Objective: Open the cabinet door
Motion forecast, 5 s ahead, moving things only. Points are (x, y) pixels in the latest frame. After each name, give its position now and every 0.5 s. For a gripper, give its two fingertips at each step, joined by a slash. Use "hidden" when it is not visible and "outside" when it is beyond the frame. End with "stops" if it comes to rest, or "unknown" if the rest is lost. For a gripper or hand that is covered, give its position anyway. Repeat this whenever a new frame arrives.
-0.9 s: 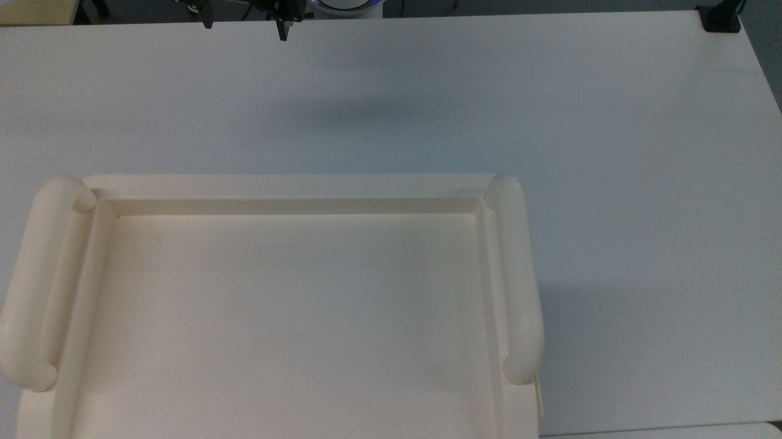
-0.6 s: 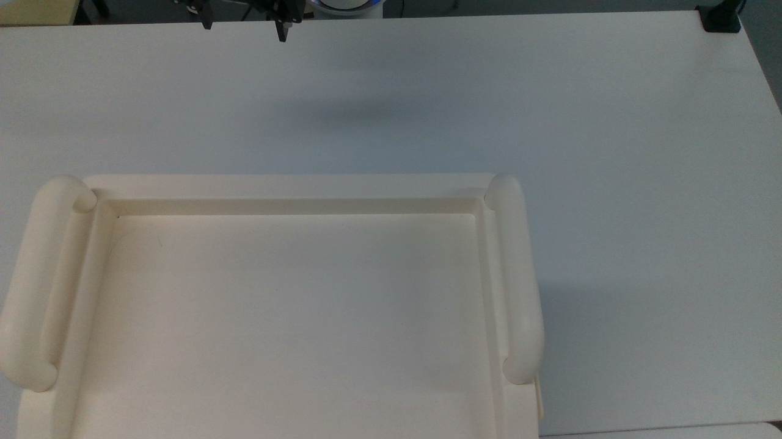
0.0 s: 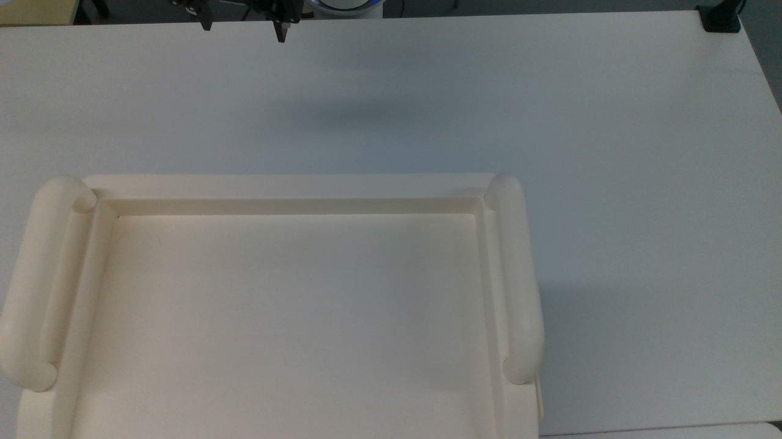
cream cabinet door: hidden hidden hidden hidden hidden hidden hidden hidden (314, 204) (303, 187) (283, 166)
gripper: (216, 26)/(283, 37) (232, 49)/(302, 57) (287, 129)/(362, 128) (339, 179)/(413, 174) (369, 202)/(441, 198) (386, 237)/(449, 236) (407, 242)/(438, 242) (421, 239)/(437, 239) (416, 208)/(429, 208) (367, 132)/(389, 130) (260, 55)/(330, 50)

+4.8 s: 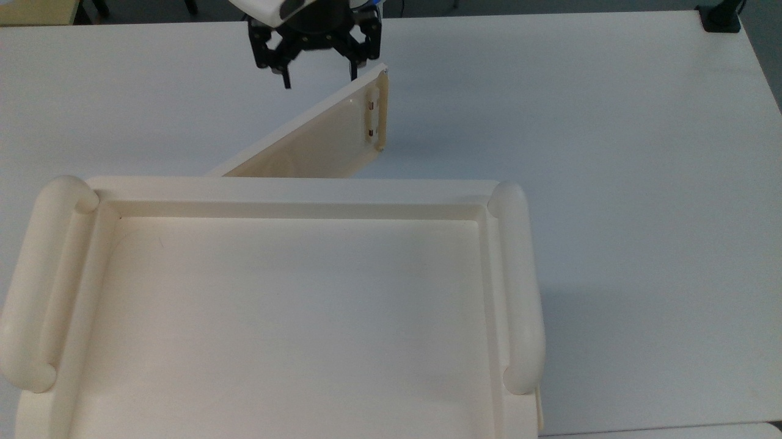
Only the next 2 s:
cream cabinet door: (288, 169) (273, 159) (259, 149) (255, 147) (252, 146)
gripper: (296, 86)/(353, 82) (221, 9)/(292, 7) outside outside outside/(300, 5)

